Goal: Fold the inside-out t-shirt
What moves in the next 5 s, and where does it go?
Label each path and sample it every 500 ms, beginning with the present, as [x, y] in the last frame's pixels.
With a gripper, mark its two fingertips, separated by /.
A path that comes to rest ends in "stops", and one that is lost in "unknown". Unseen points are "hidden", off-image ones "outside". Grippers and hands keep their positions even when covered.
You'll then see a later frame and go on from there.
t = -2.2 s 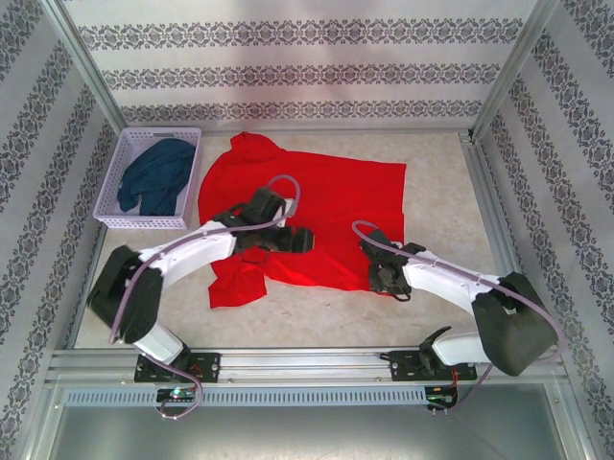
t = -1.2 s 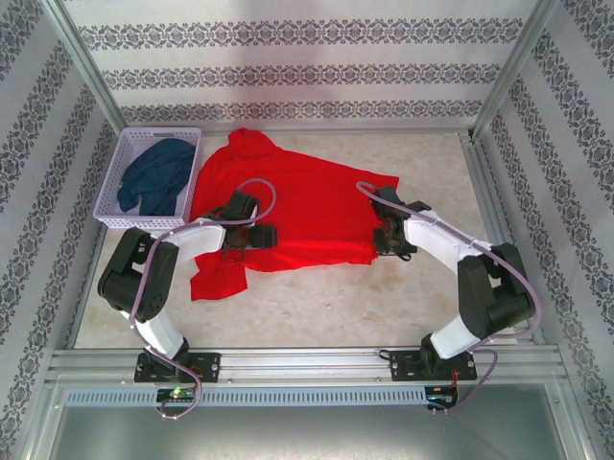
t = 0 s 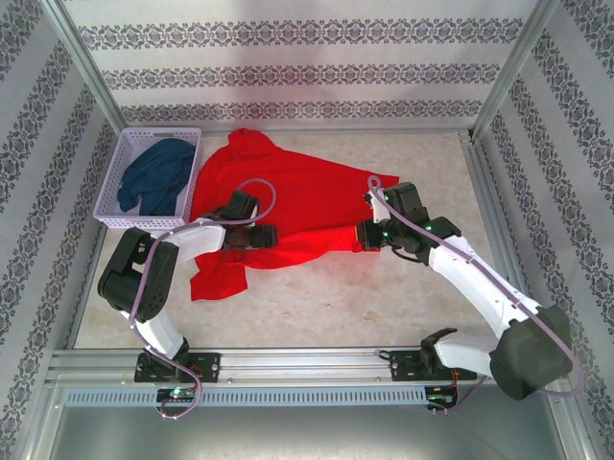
red t-shirt: [281, 209] [282, 210] [282, 210] [282, 210] [283, 209] [286, 208] [288, 207] [290, 206] [290, 201] [297, 184] [305, 197]
robot's left gripper: [248, 241]/[272, 239] [248, 241]/[272, 239] [248, 241]/[272, 240] [249, 241]/[272, 240] [248, 241]/[272, 240] [232, 227]/[259, 224] [196, 297]/[220, 289] [201, 302]/[217, 295] [211, 294]/[211, 294] [161, 169]/[161, 168] [23, 82]/[23, 82]
robot's right gripper: [359, 232]/[359, 232] [344, 227]/[347, 227] [357, 223]/[372, 222] [344, 234]/[359, 231] [359, 227]/[361, 227] [399, 217]/[400, 217] [395, 209]/[396, 209] [393, 209]/[393, 209] [393, 209]/[394, 209] [423, 156]/[424, 156] [552, 139]/[553, 139]

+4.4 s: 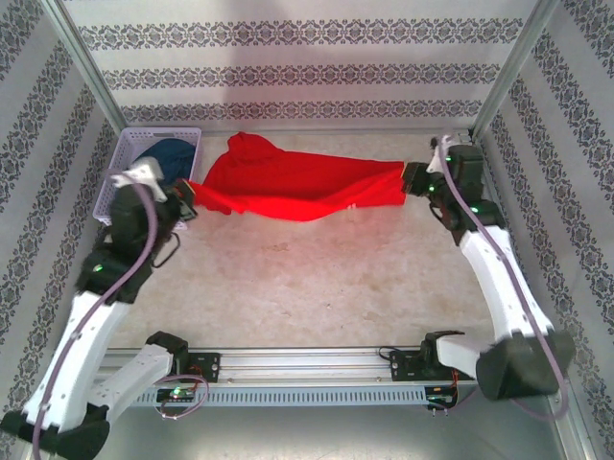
red t-shirt: [296, 181] [304, 195] [311, 208] [303, 226] [296, 235] [296, 232] [299, 220] [301, 210] stops
robot's left gripper: [186, 186]/[186, 185] [11, 114]/[11, 114] [173, 43]/[173, 43] [217, 112]/[242, 111] [225, 185]/[251, 178] [236, 230]/[261, 222] [250, 196]/[273, 190] [230, 192]/[257, 185] [195, 273]/[223, 262] [195, 272]/[223, 261] [208, 284]/[234, 273]
robot's right gripper: [407, 169]/[408, 169] [545, 144]/[546, 144] [485, 88]/[486, 88] [398, 128]/[412, 129] [371, 223]/[386, 225] [351, 204]/[364, 209] [368, 174]/[377, 181] [332, 185]/[346, 187] [257, 293]/[271, 289] [251, 282]/[257, 281] [260, 264]/[261, 264]

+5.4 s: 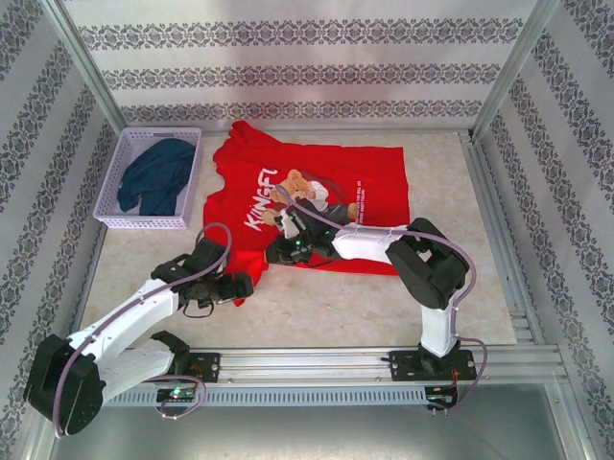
robot's left gripper: [220, 297]/[248, 290] [229, 300]/[257, 299] [233, 284]/[252, 286] [226, 280]/[229, 280] [235, 292]/[249, 293] [251, 287]/[252, 287] [228, 271]/[228, 271] [242, 286]/[242, 286] [258, 285]/[265, 287] [253, 286]/[270, 289] [257, 295]/[271, 295]
robot's right gripper: [266, 259]/[268, 260] [272, 253]/[274, 254] [266, 243]/[268, 244] [272, 245]/[273, 245] [275, 246]/[276, 247] [275, 246]/[276, 246] [275, 240]/[275, 241] [281, 247]/[282, 247] [296, 255]/[297, 255] [302, 251]/[307, 252] [303, 252]/[307, 253]

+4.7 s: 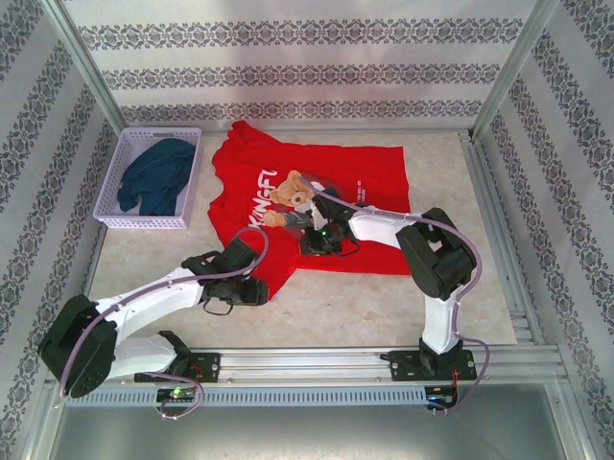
red t-shirt: [309, 208] [309, 208] [309, 208] [308, 207] [308, 206] [307, 206] [308, 206] [306, 204] [295, 195] [285, 186] [251, 201]
robot's left gripper: [249, 296]/[263, 297] [257, 295]/[272, 295] [257, 295]/[269, 297] [263, 295]/[263, 295] [234, 273]/[234, 273] [218, 255]/[218, 255] [224, 253]/[224, 253] [224, 253]/[224, 253] [219, 252]/[219, 252] [154, 178]/[154, 178] [34, 111]/[34, 111]
robot's right gripper: [303, 252]/[308, 252] [303, 253]/[307, 253] [302, 252]/[307, 252] [302, 252]/[306, 252] [291, 252]/[300, 252] [375, 250]/[391, 257] [400, 267]/[418, 277] [408, 272]/[414, 275] [402, 243]/[403, 244] [427, 176]/[428, 176] [536, 149]/[537, 149]

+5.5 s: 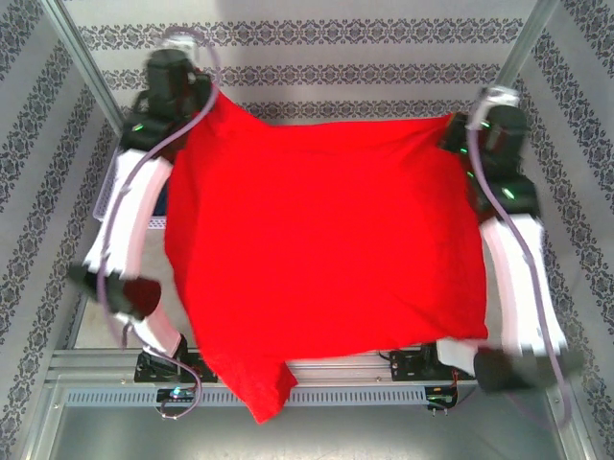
red t-shirt: [319, 241] [291, 218] [291, 219] [292, 221] [293, 221] [293, 218] [295, 218] [295, 218] [302, 223] stops
robot's left gripper: [188, 77]/[188, 77] [235, 146]/[256, 147] [217, 166]/[244, 158] [240, 253]/[266, 246] [248, 275]/[274, 271] [264, 309]/[289, 309] [269, 312]/[293, 312] [266, 308]/[290, 307] [267, 315]/[292, 316] [251, 314]/[275, 321] [248, 339]/[265, 348]
robot's right gripper: [461, 117]/[462, 117] [388, 160]/[403, 164] [348, 203]/[362, 208] [384, 234]/[396, 242] [381, 241]/[396, 249] [395, 228]/[407, 237] [408, 236]/[422, 245] [403, 253]/[416, 262] [414, 262]/[425, 271] [396, 258]/[410, 266] [396, 250]/[411, 258]

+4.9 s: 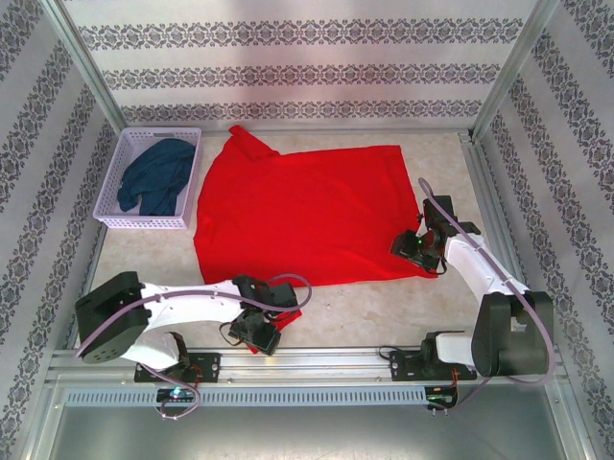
red t-shirt: [303, 223] [303, 223] [304, 221] [304, 220] [304, 219] [304, 218] [308, 210] [306, 205] [304, 201] stops
robot's left gripper: [246, 338]/[266, 348] [254, 340]/[262, 345] [259, 320]/[260, 320] [259, 312]/[259, 312] [259, 312]/[259, 312] [257, 297]/[257, 297] [245, 251]/[246, 251] [238, 229]/[238, 229] [233, 223]/[233, 223] [232, 214]/[232, 214] [236, 196]/[236, 196]
robot's right gripper: [396, 252]/[410, 259] [397, 250]/[412, 257] [419, 254]/[438, 265] [429, 269]/[443, 280] [432, 270]/[438, 274] [435, 272]/[435, 272] [437, 254]/[437, 254] [429, 231]/[430, 232] [422, 215]/[423, 216] [422, 210]/[423, 210] [421, 208]/[422, 209]

